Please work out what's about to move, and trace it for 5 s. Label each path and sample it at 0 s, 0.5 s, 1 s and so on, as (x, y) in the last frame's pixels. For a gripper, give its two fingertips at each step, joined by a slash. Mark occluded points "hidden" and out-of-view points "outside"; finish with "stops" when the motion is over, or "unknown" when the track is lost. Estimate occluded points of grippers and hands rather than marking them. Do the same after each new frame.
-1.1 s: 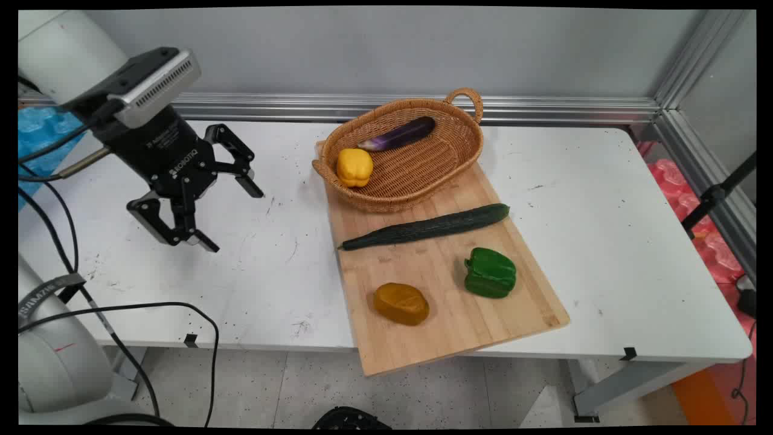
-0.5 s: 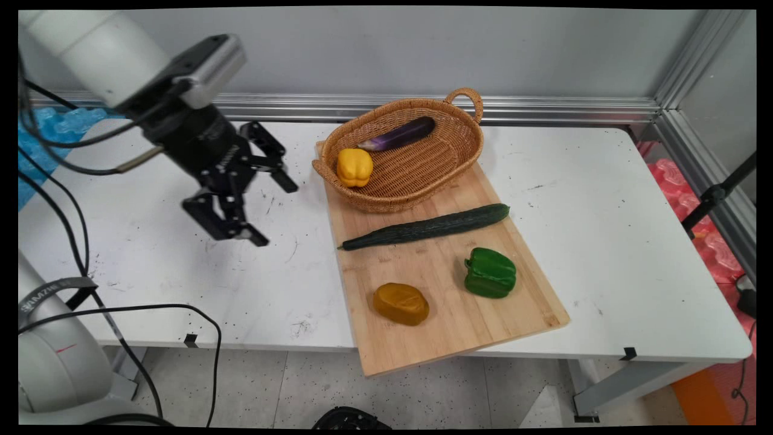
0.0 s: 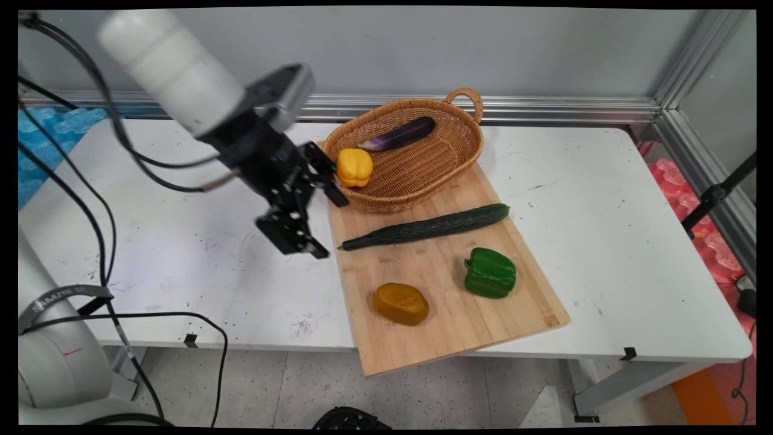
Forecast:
brown potato: (401, 303) (401, 303) (401, 303) (401, 303) (404, 300) (405, 285) (397, 237) (385, 174) (378, 121) (387, 106) (398, 117)
black robot gripper: (324, 256)/(344, 204) (357, 281)/(374, 230) (389, 305)/(404, 256) (401, 319)/(415, 274) (408, 318)/(415, 281) (409, 304)/(414, 269) (405, 254)/(404, 222) (398, 188)/(388, 161) (395, 132)/(378, 110) (405, 111)/(386, 98) (417, 119)/(397, 109)

